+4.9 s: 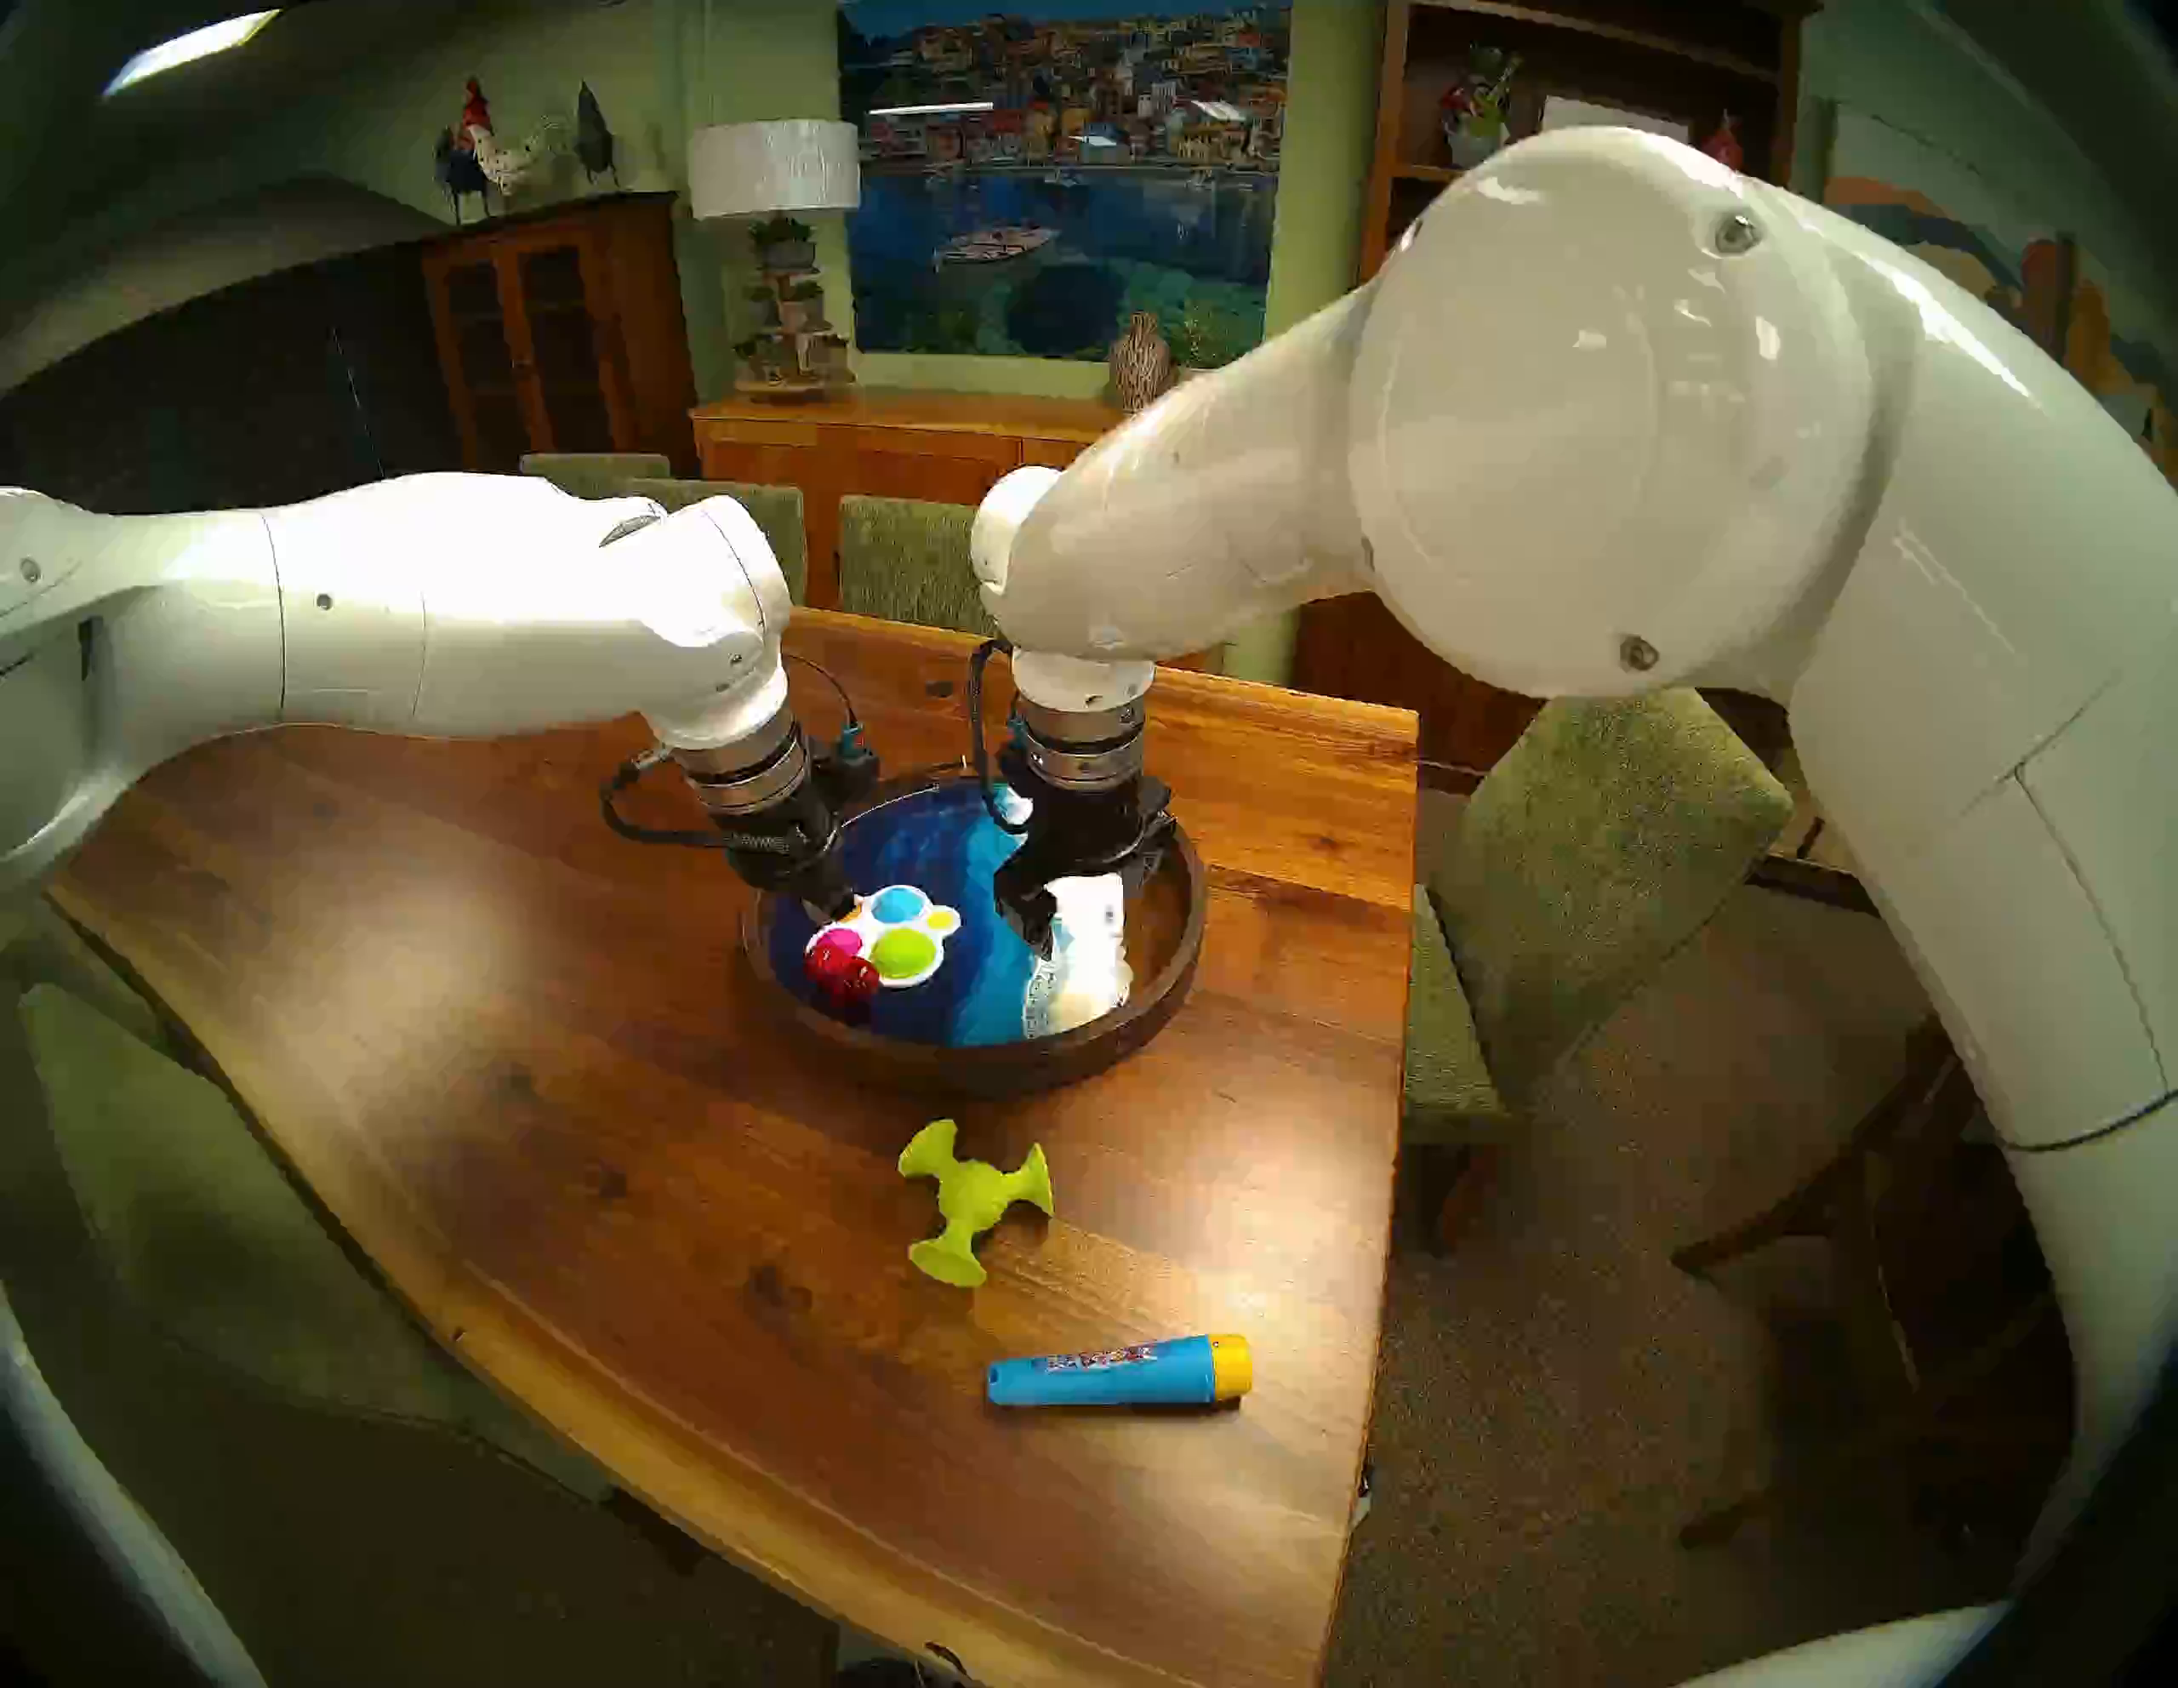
robot's left gripper: (811, 893)/(813, 895) (741, 852)/(795, 909) (747, 877)/(794, 942) (702, 912)/(746, 981) (672, 985)/(708, 1065) (597, 984)/(633, 1068) (548, 953)/(581, 1042) (539, 945)/(570, 1039) (536, 944)/(566, 1041) (527, 936)/(556, 1035) (519, 931)/(548, 1030)
robot's right gripper: (1126, 868)/(1047, 922) (1126, 868)/(1047, 922) (1127, 868)/(1047, 922) (1127, 869)/(1048, 923) (1127, 872)/(1048, 926) (1127, 873)/(1048, 927) (1120, 893)/(1041, 948) (1064, 1059)/(978, 1126) (1057, 1156)/(963, 1235) (1032, 1175)/(941, 1267) (1020, 1136)/(934, 1227)

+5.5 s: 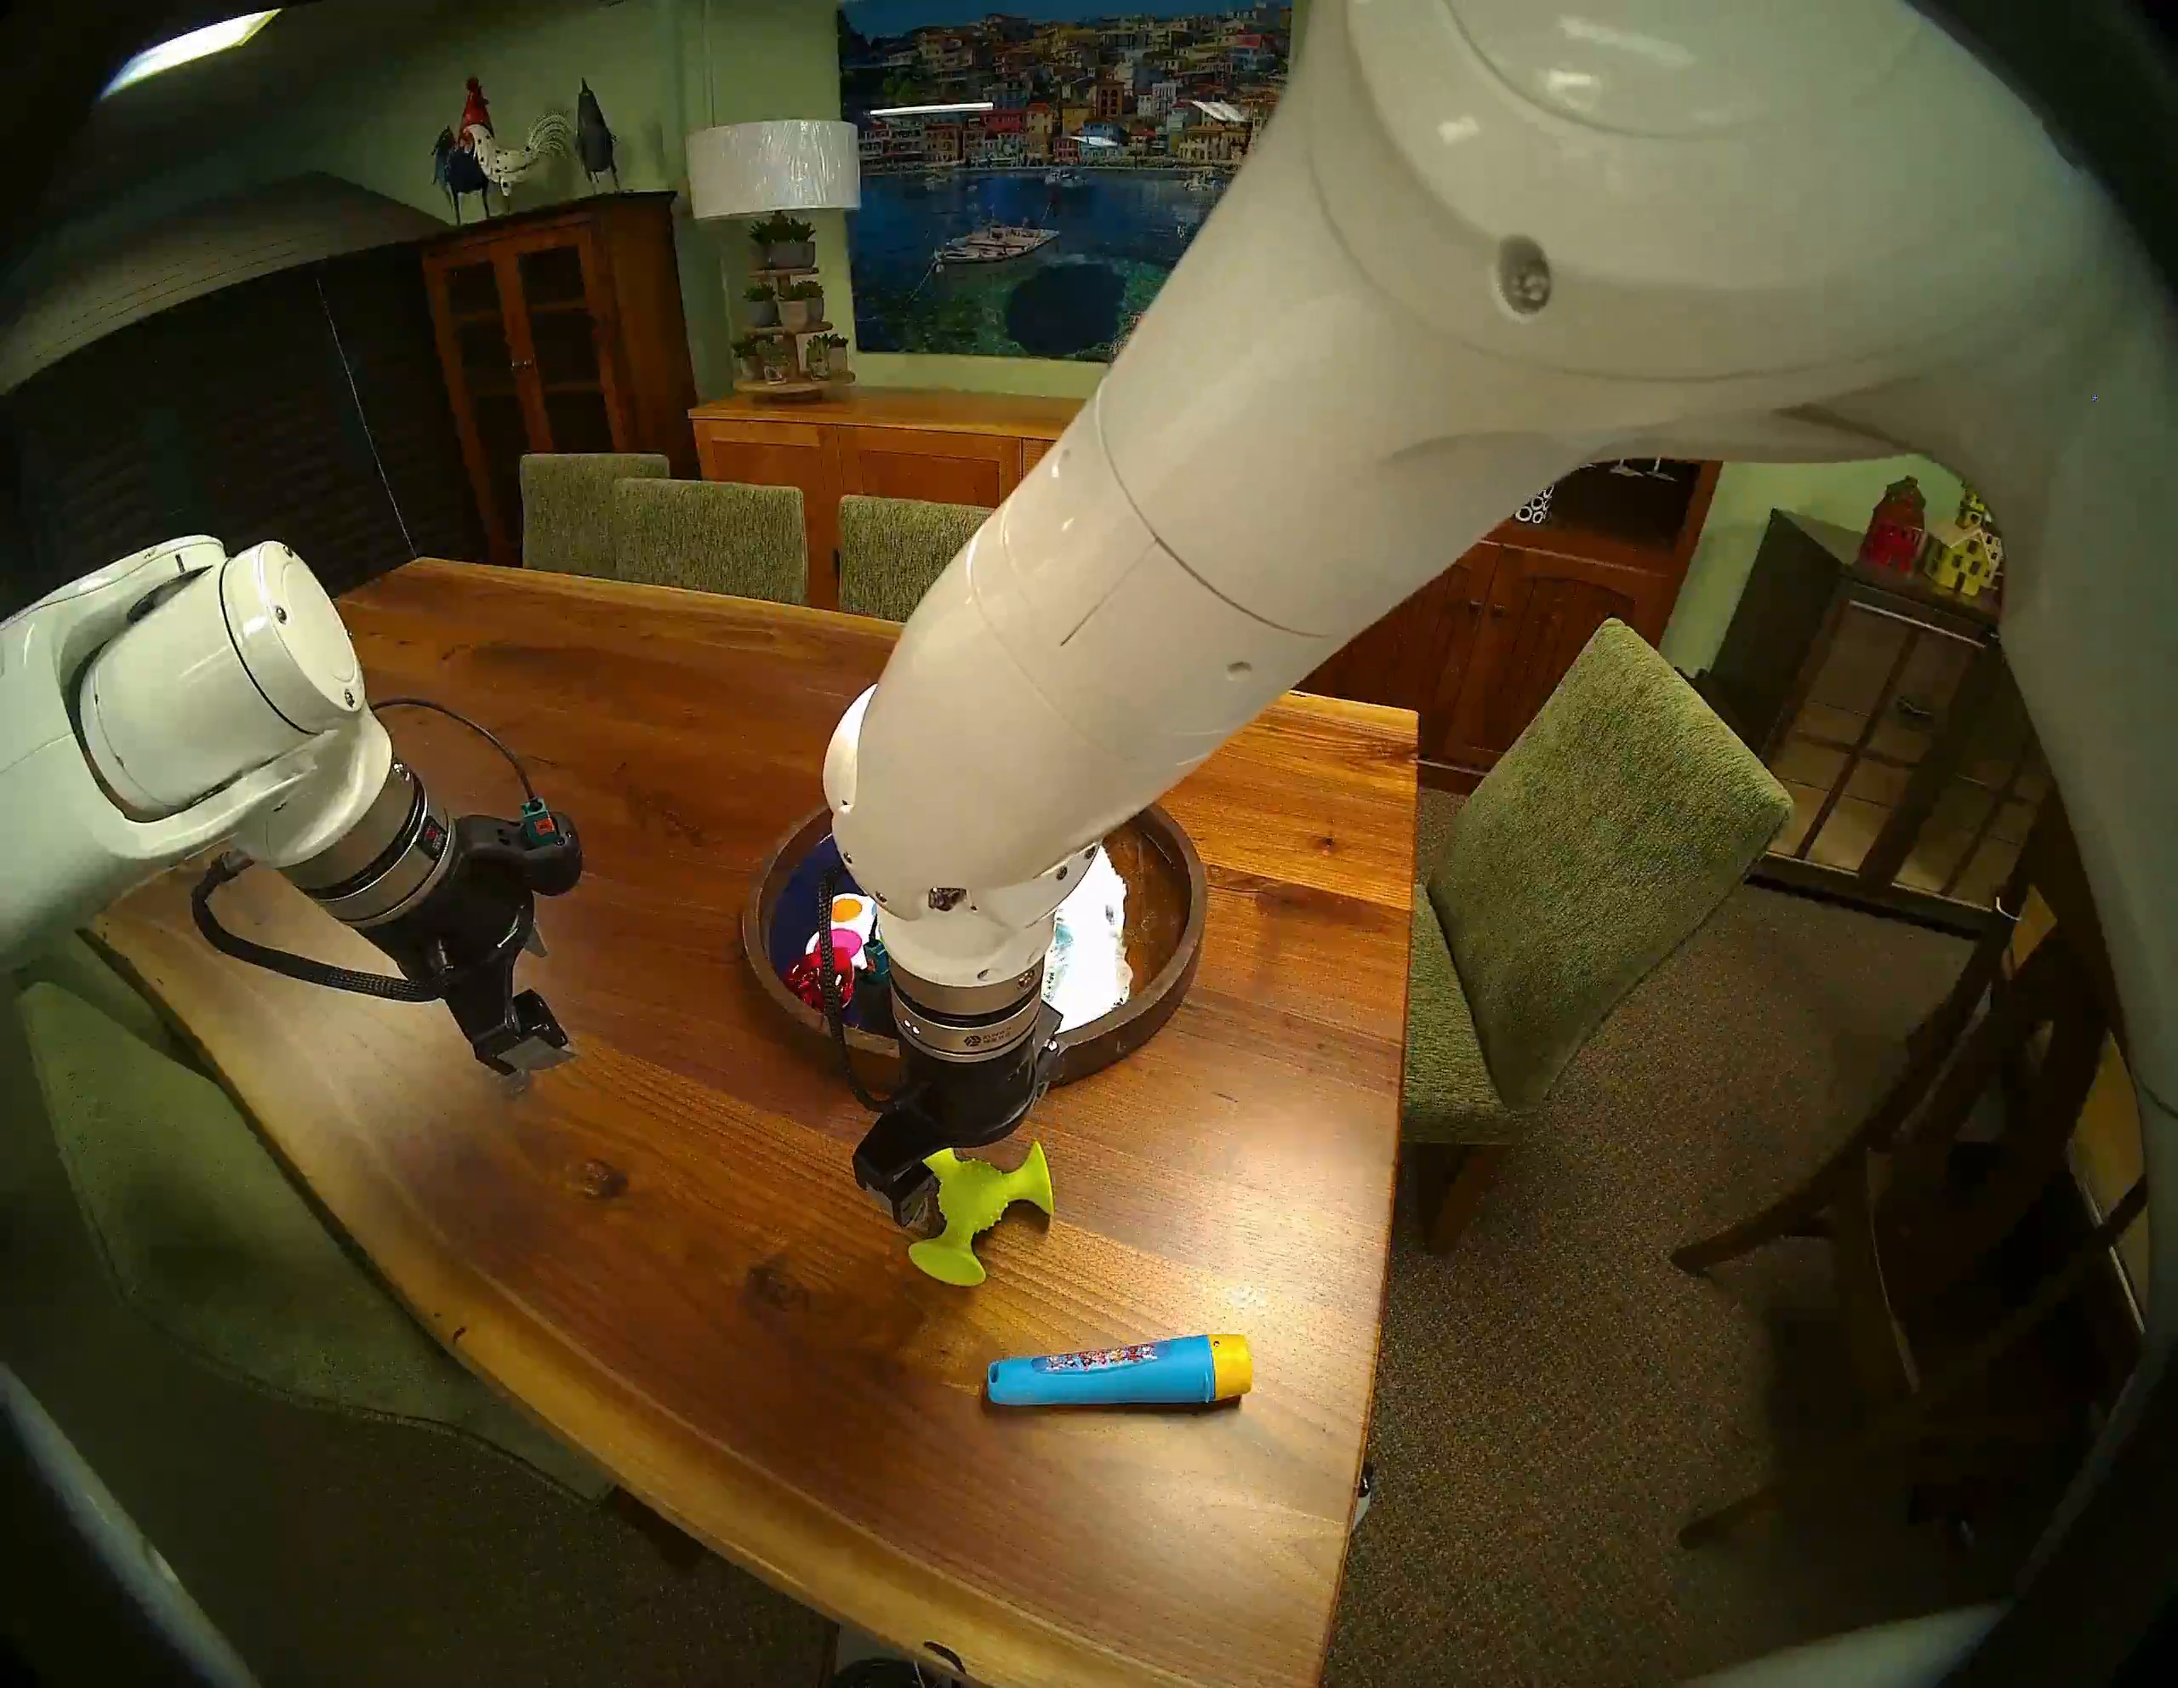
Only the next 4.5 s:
lime green suction cup toy: (973, 1198) (973, 1198) (982, 1176) (1004, 1122) (1028, 1049) (1050, 930) (1028, 936) (1011, 963) stops
robot's right gripper: (1010, 1103)/(921, 1185) (1004, 1101)/(912, 1175) (1011, 1114)/(945, 1169) (987, 1125)/(980, 1131) (1004, 983)/(998, 987) (1032, 871)/(1026, 875) (1009, 890)/(1003, 894) (994, 919)/(989, 921) (1043, 886)/(959, 930) (1038, 873)/(952, 924)

